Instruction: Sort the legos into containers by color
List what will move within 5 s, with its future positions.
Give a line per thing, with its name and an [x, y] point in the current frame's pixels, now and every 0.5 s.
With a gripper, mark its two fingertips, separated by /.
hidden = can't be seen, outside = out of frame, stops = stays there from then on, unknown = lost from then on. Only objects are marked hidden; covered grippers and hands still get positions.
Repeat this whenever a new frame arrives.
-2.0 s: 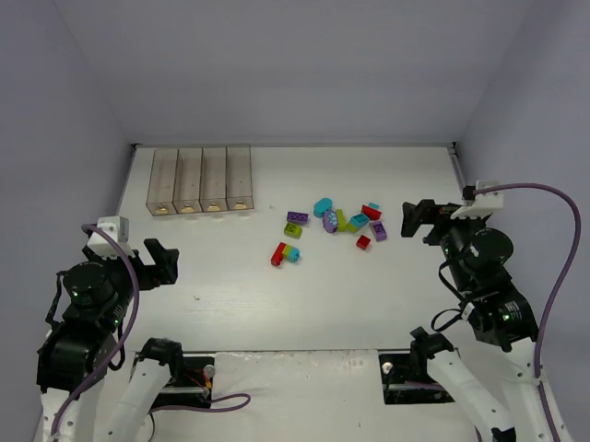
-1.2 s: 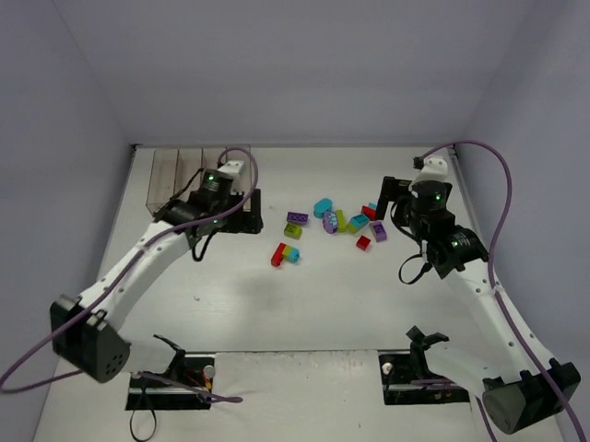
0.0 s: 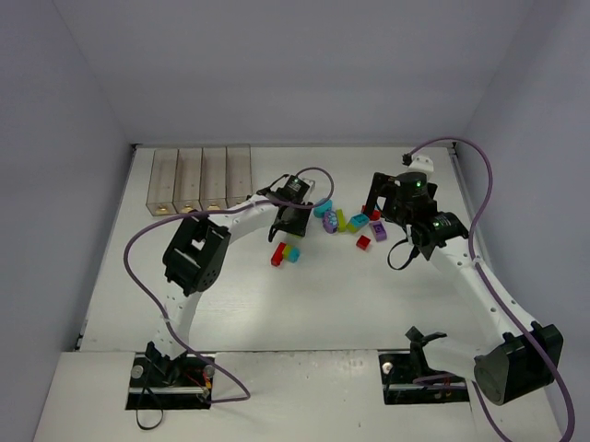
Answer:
lime green square brick: [292, 230] hidden hidden [162, 185] [166, 194] stops
dark purple rectangular brick: hidden [297, 218] [297, 218] [297, 218] [297, 218] [297, 218] hidden [296, 216] [293, 212] hidden [188, 191]
robot's left gripper: [294, 232]/[303, 234] [255, 196]/[266, 197] [154, 183]/[164, 177] [158, 189]/[169, 179] [158, 181]/[177, 169] [272, 178]/[287, 193] [294, 208]/[302, 227] [296, 214]/[298, 217] [244, 169]/[248, 172] [182, 176]/[187, 176] [180, 179]/[199, 178]
robot's right gripper: [368, 202]/[401, 208] [366, 203]/[399, 209] [363, 210]/[395, 217] [365, 212]/[397, 219] [365, 215]/[397, 220] [368, 213]/[401, 217] [369, 215]/[402, 218] [369, 216]/[402, 219] [367, 218]/[400, 221] [364, 222]/[396, 225] [370, 224]/[399, 227]

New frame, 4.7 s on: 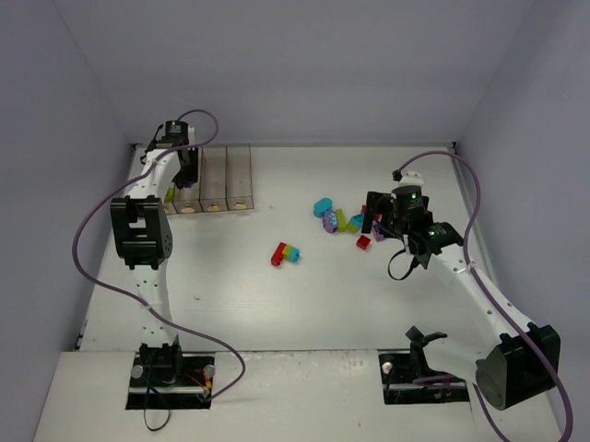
dark purple rectangular brick: [186, 184] [190, 196] [190, 196] hidden hidden hidden [190, 196] stops
purple curved brick: [378, 231] [378, 231] [378, 231] hidden [356, 203] [329, 203] [322, 203] hidden hidden [200, 181] [189, 181]
robot's left gripper: [185, 181]/[193, 182] [180, 180]/[202, 179] [203, 184]/[227, 181] [206, 194]/[230, 192] [226, 196]/[250, 195] [286, 185]/[306, 182] [308, 197]/[326, 193] [323, 201]/[329, 200] [270, 194]/[276, 193] [191, 171]/[198, 170] [180, 178]/[193, 177]
robot's right gripper: [365, 221]/[398, 224] [372, 226]/[394, 229] [379, 229]/[395, 232] [373, 233]/[382, 234] [363, 217]/[368, 217] [324, 210]/[328, 207] [318, 207]/[323, 204] [317, 207]/[321, 204] [316, 210]/[336, 199] [331, 210]/[354, 204] [339, 222]/[361, 217]

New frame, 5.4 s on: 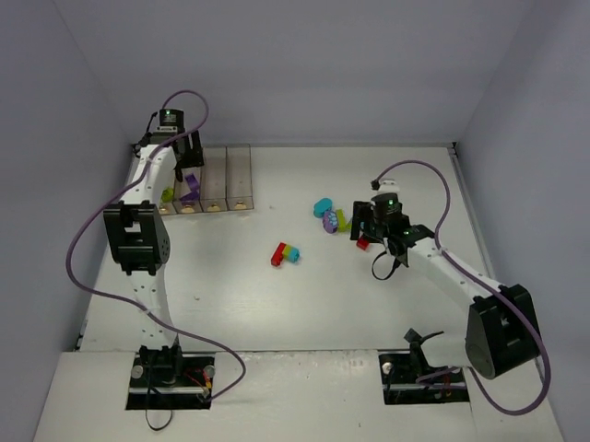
small red square brick: [363, 242] [363, 242] hidden hidden [319, 226] [312, 225] hidden [233, 177] [215, 187] [210, 196] [212, 196]
robot's left gripper: [176, 168]/[199, 165] [226, 180]/[251, 182] [233, 203]/[257, 206] [244, 207]/[268, 210] [287, 215]/[306, 216] [306, 222]/[316, 223] [311, 223]/[313, 224] [241, 180]/[244, 180] [213, 184]/[218, 184] [205, 180]/[222, 180] [298, 190]/[312, 198]
robot's right gripper: [354, 229]/[375, 230] [355, 245]/[371, 250] [355, 240]/[368, 246] [354, 242]/[361, 244] [319, 228]/[326, 223] [308, 228]/[314, 222] [302, 233]/[317, 218] [311, 224]/[337, 211] [322, 218]/[350, 212] [327, 213]/[354, 209] [365, 210]/[391, 216]

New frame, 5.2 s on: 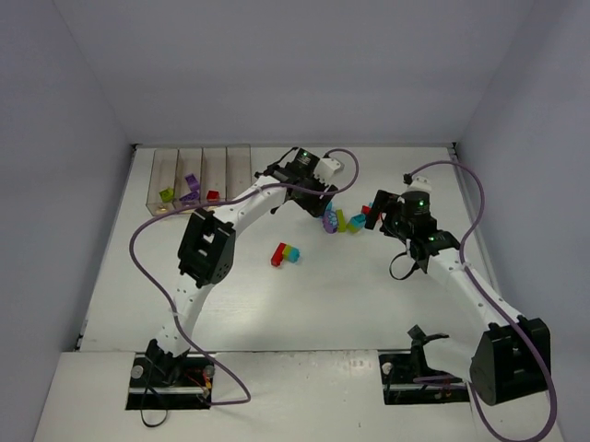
teal oval brick: [323, 207] [323, 207] [323, 207] [344, 202] [378, 195] hidden hidden [397, 191] hidden [302, 186] [288, 194]
robot's left gripper: [312, 201]/[324, 212] [310, 202]/[322, 212] [311, 206]/[322, 216] [318, 204]/[324, 208] [298, 194]/[300, 195] [268, 184]/[289, 189] [250, 208]/[272, 212] [244, 222]/[267, 226] [248, 220]/[270, 222] [259, 180]/[278, 177] [273, 190]/[288, 185]
robot's right gripper: [368, 216]/[393, 222] [369, 223]/[395, 230] [369, 224]/[394, 231] [368, 225]/[394, 232] [367, 227]/[392, 234] [378, 204]/[403, 214] [385, 186]/[407, 198] [387, 186]/[406, 196] [380, 192]/[390, 194] [310, 185]/[319, 178] [279, 205]/[286, 196]

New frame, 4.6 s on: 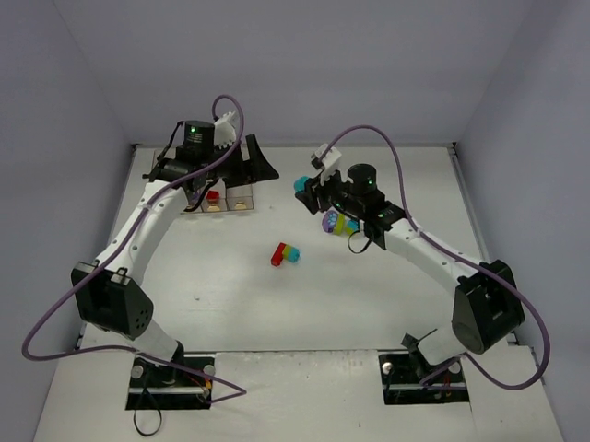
teal oval brick: [302, 186] [283, 196] [281, 193] [260, 178] [241, 173] [236, 183] [240, 187] [242, 189] hidden [242, 189] [242, 189]
long red brick: [278, 254] [278, 254] [278, 254] [278, 254] [278, 254] [278, 254] [278, 254] [278, 252] [278, 249] [276, 236] [276, 236]
lime and teal rounded brick stack: [291, 253] [291, 253] [291, 253] [291, 253] [291, 253] [291, 253] [291, 253] [291, 251] [291, 248] [289, 235] [288, 236]
robot's left gripper: [262, 180]/[280, 176] [274, 194]/[288, 190] [281, 198]/[287, 197] [268, 190]/[273, 190] [235, 171]/[240, 171] [226, 173]/[245, 172] [215, 181]/[236, 180] [214, 223]/[236, 224] [231, 235]/[252, 239] [253, 232]/[272, 239] [261, 228]/[279, 236]
robot's right gripper: [297, 193]/[305, 184] [278, 204]/[285, 195] [273, 202]/[280, 192] [277, 206]/[296, 186] [304, 220]/[327, 206] [302, 233]/[322, 218] [285, 252]/[302, 235] [284, 259]/[295, 244] [287, 255]/[291, 249] [284, 241]/[288, 234] [281, 243]/[285, 237]

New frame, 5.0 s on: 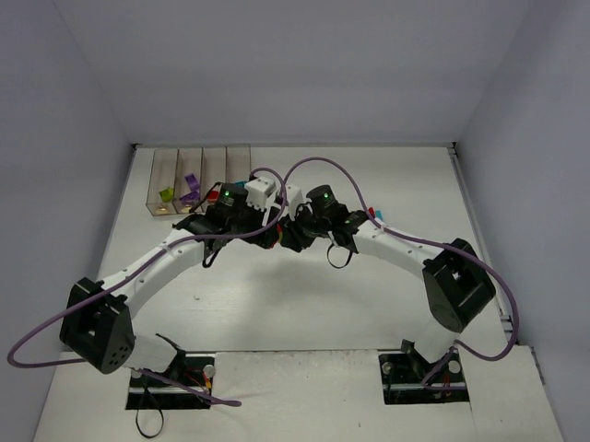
long red brick: [276, 236] [280, 232] [284, 231] [287, 230] [285, 221] [287, 218] [288, 217] hidden hidden hidden [218, 187]
lime and teal rounded brick stack: [288, 236] [290, 234] [293, 233] [296, 233] hidden [296, 222] [297, 221] [295, 227] [303, 232] [307, 233] [309, 234]
robot's left gripper: [261, 228]/[279, 236] [266, 229]/[280, 237] [271, 227]/[285, 236] [271, 225]/[288, 236] [272, 224]/[289, 235] [270, 224]/[287, 235] [279, 217]/[289, 224] [270, 214]/[273, 216] [219, 177]/[223, 177] [207, 172]/[218, 172] [222, 180]/[240, 176]
robot's right gripper: [281, 243]/[285, 237] [284, 242]/[289, 237] [288, 241]/[293, 237] [290, 242]/[295, 238] [288, 234]/[293, 230] [288, 230]/[293, 226] [289, 229]/[294, 225] [291, 232]/[296, 228] [301, 236]/[306, 233] stops

